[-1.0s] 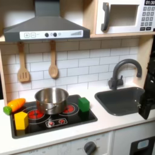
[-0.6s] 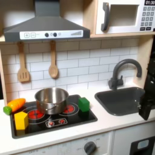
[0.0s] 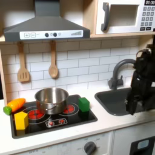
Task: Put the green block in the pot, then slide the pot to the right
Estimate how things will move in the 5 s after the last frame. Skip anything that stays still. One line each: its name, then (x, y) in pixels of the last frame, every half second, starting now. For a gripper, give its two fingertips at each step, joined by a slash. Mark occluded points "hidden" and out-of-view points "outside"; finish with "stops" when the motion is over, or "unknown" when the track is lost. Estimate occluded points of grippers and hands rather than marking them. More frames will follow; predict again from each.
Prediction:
green block: (84, 105) (84, 105) (84, 105) (84, 105) (84, 105) (84, 105) (84, 105) (84, 105) (84, 105) (86, 104) (87, 104)
gripper: (131, 113)/(144, 109) (117, 105)/(129, 102) (105, 99)/(117, 96) (95, 96)/(106, 94) (83, 94)/(94, 92) (80, 96)/(91, 94) (79, 99)/(90, 97) (79, 104)/(89, 102) (79, 108)/(89, 106) (80, 109)/(89, 107) (83, 109)/(89, 108)

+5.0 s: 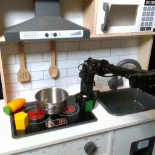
green block: (87, 104) (88, 99) (85, 90) (76, 86) (66, 85) (57, 90) (48, 100) (45, 102) (47, 101) (53, 101) (58, 100)
silver metal pot: (52, 101) (52, 101) (52, 101) (52, 101) (52, 101) (52, 101) (52, 101) (52, 101) (54, 101) (59, 101) (64, 101)
gripper: (83, 109)/(89, 108) (85, 103)/(90, 102) (80, 95)/(86, 93) (71, 88)/(76, 87) (60, 88)/(66, 87) (51, 90)/(56, 88) (45, 92)/(55, 89) (44, 95)/(55, 92) (47, 102)/(58, 99) (52, 105)/(63, 102) (61, 105)/(73, 102)

